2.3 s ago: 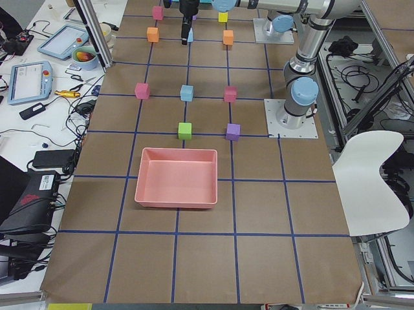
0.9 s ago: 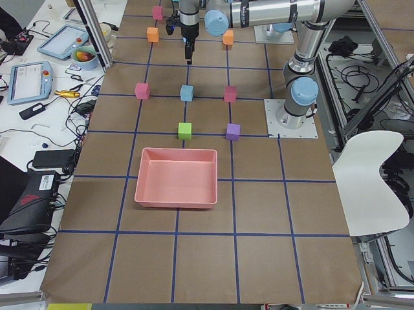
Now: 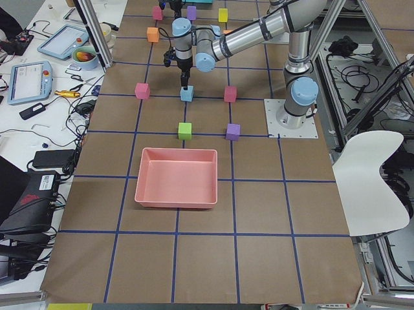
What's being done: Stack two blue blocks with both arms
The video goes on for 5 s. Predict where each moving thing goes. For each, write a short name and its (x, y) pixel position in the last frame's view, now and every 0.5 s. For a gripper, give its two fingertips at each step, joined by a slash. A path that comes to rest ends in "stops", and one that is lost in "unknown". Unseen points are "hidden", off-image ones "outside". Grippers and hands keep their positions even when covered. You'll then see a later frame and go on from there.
light blue block: (187, 93) (187, 93) (187, 93) (186, 92) (185, 91) (183, 88) (178, 84) (175, 79) (172, 74) (171, 70) (172, 66)
light blue block: hidden hidden (188, 35) hidden hidden hidden hidden hidden hidden (179, 62) (179, 62)
right gripper: (185, 90)/(186, 83) (185, 95)/(186, 87) (186, 99)/(186, 90) (185, 97)/(185, 89) (184, 95)/(184, 87) (181, 93)/(182, 85) (177, 88)/(178, 80) (173, 84)/(174, 76) (171, 79)/(172, 71) (170, 74)/(171, 67) (172, 70)/(172, 63)
left gripper: (179, 19)/(179, 15) (182, 28)/(182, 23) (186, 37)/(186, 31) (181, 41)/(182, 35) (177, 44)/(177, 39) (174, 49)/(175, 43) (176, 57)/(176, 50) (176, 60)/(177, 53) (176, 55)/(177, 49) (176, 48)/(177, 43) (177, 40)/(177, 34)

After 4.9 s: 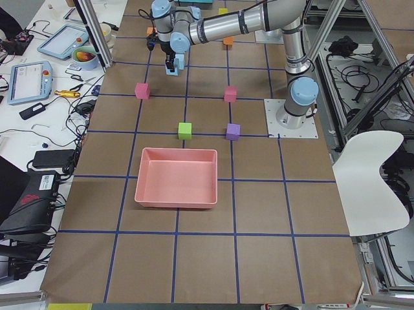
light blue block: (172, 67) (173, 62) (175, 56) (176, 51) stops
right gripper: (171, 71)/(172, 64) (173, 66)/(173, 59) (175, 60)/(175, 53) (176, 56)/(176, 49) (177, 56)/(177, 49) (177, 57)/(177, 49) (178, 57)/(178, 50) (179, 55)/(179, 48) (183, 49)/(183, 42) (186, 43)/(186, 37) (188, 41)/(188, 35)

